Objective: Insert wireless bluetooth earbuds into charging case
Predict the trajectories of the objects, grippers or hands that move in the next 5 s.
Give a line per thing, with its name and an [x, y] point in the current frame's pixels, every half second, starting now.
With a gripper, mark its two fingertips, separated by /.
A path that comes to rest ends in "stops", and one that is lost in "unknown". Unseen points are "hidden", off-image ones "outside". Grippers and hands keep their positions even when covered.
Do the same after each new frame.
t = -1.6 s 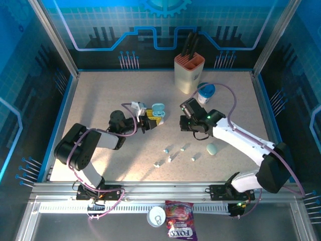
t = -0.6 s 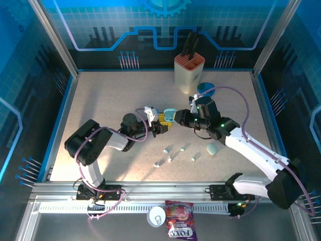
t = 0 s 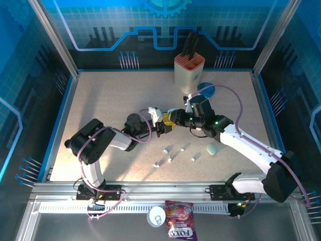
light blue charging case: [173, 115] [172, 114] [171, 112] [164, 105] [154, 97] stops
light blue earbud: [166, 151] [166, 151] [166, 151] [166, 151] [166, 151] [166, 151] [165, 152] [170, 142] [175, 135] hidden [167, 139]
light blue earbud: hidden hidden hidden [162, 108] [152, 101] stops
robot's left gripper: [175, 117]/[177, 122] [175, 117]/[177, 122] [175, 116]/[177, 121] [164, 107]/[167, 111] [155, 99]/[158, 103] stops
robot's right gripper: [171, 114]/[173, 115] [171, 115]/[174, 115] [170, 113]/[178, 115] [181, 124]/[189, 125] [168, 142]/[175, 144] [164, 146]/[168, 147] [164, 149]/[166, 149] [167, 143]/[170, 143] [177, 130]/[179, 132] [174, 134]/[180, 136] [165, 134]/[170, 136]

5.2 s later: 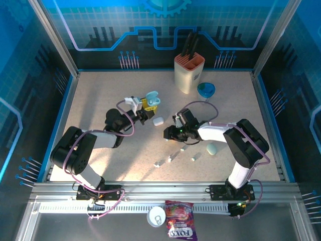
light blue charging case: [152, 99] [150, 99] [148, 99] [148, 99] [148, 99] [148, 99] [148, 99] [148, 99] [149, 101] [153, 109] [157, 117]
light blue earbud: [167, 139] [167, 139] [167, 139] [167, 140] [167, 141] [166, 142] [165, 143] [165, 142] [166, 138] [164, 132] [162, 126]
light blue earbud: [150, 102] [148, 103] [146, 103] [146, 103] [146, 103] [146, 103] [146, 103] [146, 103] [147, 105] [150, 112] [154, 120]
robot's left gripper: [154, 100]/[157, 105] [150, 100]/[153, 104] [149, 101]/[153, 105] [149, 101]/[153, 105] [149, 101]/[153, 105] [149, 101]/[152, 105] [149, 101]/[152, 105] [149, 101]/[152, 105] [149, 103]/[152, 108] [155, 116]/[158, 121] [159, 121]/[160, 126]
robot's right gripper: [164, 134]/[170, 136] [160, 126]/[165, 127] [163, 135]/[167, 135] [163, 137]/[168, 137] [163, 135]/[167, 135] [163, 138]/[167, 138] [163, 139]/[166, 140] [163, 140]/[165, 140] [167, 131]/[169, 131] [171, 118]/[172, 117] [165, 117]/[166, 116]

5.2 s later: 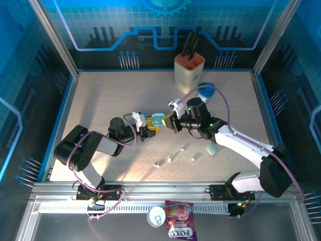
light blue charging case: [159, 120] [159, 119] [159, 118] [158, 118] [158, 118] [159, 115] [160, 110] [164, 111] [180, 118] stops
robot's left gripper: [159, 121]/[161, 126] [159, 121]/[161, 126] [159, 120]/[161, 125] [159, 119]/[161, 125] [159, 120]/[161, 125] [159, 114]/[161, 119] [162, 110]/[164, 115] [160, 105]/[166, 119] [158, 111]/[165, 127] [158, 113]/[165, 129] [168, 121]/[172, 138]
robot's right gripper: [164, 118]/[165, 117] [163, 117]/[164, 116] [161, 118]/[164, 115] [158, 111]/[165, 106] [156, 110]/[162, 106] [164, 107]/[174, 107] [162, 108]/[165, 112] [167, 110]/[168, 112] [182, 117]/[184, 119] [179, 112]/[184, 116] [189, 116]/[202, 118]

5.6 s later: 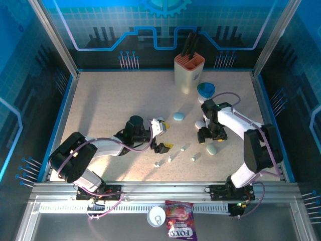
mint green charging case: [212, 149] [208, 147] [205, 146] [198, 140] [187, 128] [184, 123] [184, 121] stops
robot's left gripper: [170, 128]/[173, 145] [169, 127]/[173, 144] [169, 126]/[173, 144] [168, 120]/[175, 135] [178, 124]/[186, 134] [184, 120]/[189, 125] [185, 121]/[189, 126] [186, 122]/[189, 124] [185, 122]/[186, 124] stops
robot's right gripper: [204, 141]/[219, 140] [205, 148]/[216, 145] [207, 148]/[213, 146] [194, 133]/[199, 134] [187, 121]/[191, 123] [185, 120]/[187, 123] [186, 115]/[189, 118] [187, 114]/[190, 118] [188, 114]/[194, 111] [187, 119]/[191, 116] [186, 119]/[188, 118]

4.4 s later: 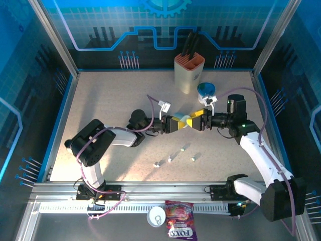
mint green charging case: [185, 122] [185, 122] [184, 118] [184, 112] [181, 111] [181, 110] [181, 110] [181, 110] [181, 113] [179, 119] [179, 124]
robot's left gripper: [185, 124]/[185, 125] [185, 124]/[185, 125] [183, 120]/[183, 124] [173, 111]/[179, 127] [176, 105]/[183, 121] [178, 108]/[182, 117] [181, 109]/[184, 117] [182, 110]/[184, 116] [182, 112]/[184, 117] [179, 119]/[180, 125] [179, 124]/[180, 129]
robot's right gripper: [187, 119]/[191, 115] [187, 119]/[189, 117] [187, 115]/[188, 115] [188, 110]/[189, 112] [186, 109]/[186, 111] [186, 108]/[186, 110] [185, 109]/[185, 111] [185, 109]/[185, 111] [188, 106]/[188, 113] [189, 110]/[196, 109] [180, 127]/[190, 117]

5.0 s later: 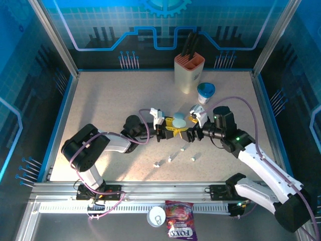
mint green charging case: [179, 124] [178, 122] [177, 121] [167, 113] [151, 101] [141, 96] stops
robot's left gripper: [179, 124]/[180, 129] [178, 123]/[179, 128] [177, 124]/[178, 129] [169, 116]/[170, 121] [152, 104]/[154, 108] [142, 99]/[145, 103] [141, 99]/[144, 102] [141, 98]/[144, 102] [141, 99]/[144, 102] [142, 99]/[144, 102] [148, 102]/[150, 106]
robot's right gripper: [180, 127]/[190, 117] [181, 123]/[192, 115] [184, 115]/[196, 108] [191, 121]/[203, 120] [182, 141]/[195, 135] [180, 148]/[186, 140] [180, 149]/[185, 142] [182, 148]/[185, 143] [183, 146]/[184, 143] [184, 143]/[186, 141] [191, 137]/[194, 136]

